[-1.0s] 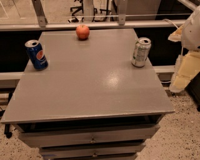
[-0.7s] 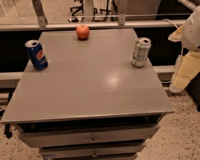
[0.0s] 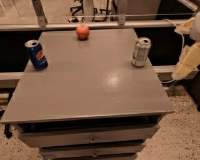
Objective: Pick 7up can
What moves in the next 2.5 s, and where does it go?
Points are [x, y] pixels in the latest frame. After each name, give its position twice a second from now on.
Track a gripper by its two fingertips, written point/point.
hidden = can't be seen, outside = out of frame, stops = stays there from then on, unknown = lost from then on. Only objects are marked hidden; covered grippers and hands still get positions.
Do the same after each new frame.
robot gripper: [175, 77]/[176, 30] [172, 60]/[180, 24] [161, 55]/[168, 27] [152, 56]/[157, 33] [148, 60]/[151, 40] [140, 58]/[146, 41]

